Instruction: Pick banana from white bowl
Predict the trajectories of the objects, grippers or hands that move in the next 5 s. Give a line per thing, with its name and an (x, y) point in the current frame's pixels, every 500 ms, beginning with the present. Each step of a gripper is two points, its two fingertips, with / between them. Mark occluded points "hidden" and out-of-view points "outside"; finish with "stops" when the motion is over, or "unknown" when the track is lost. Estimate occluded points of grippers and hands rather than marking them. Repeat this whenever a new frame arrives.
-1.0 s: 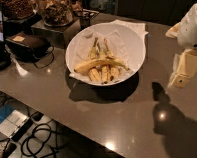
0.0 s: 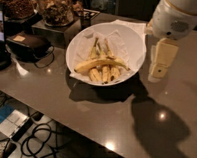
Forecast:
robot gripper: (154, 81)/(147, 32) (138, 72)/(130, 27) (133, 69)/(129, 26) (121, 68)/(120, 31) (114, 66)/(115, 35) (110, 65)/(113, 38) (108, 65)/(110, 40) (107, 67)/(109, 42) (106, 69)/(108, 46) (107, 72)/(109, 50) (108, 69)/(109, 57)

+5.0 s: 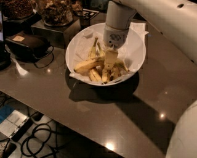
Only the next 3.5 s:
yellow banana: (99, 62) (98, 63) (98, 63) (95, 61) (93, 59) (88, 59) (85, 60) (75, 64)
robot gripper: (108, 69)/(109, 57) (109, 68)/(109, 59) (108, 67)/(108, 60) (106, 64)/(107, 56) (104, 61)/(105, 52) (99, 60)/(100, 51) (95, 61)/(96, 52) (86, 64)/(87, 54)

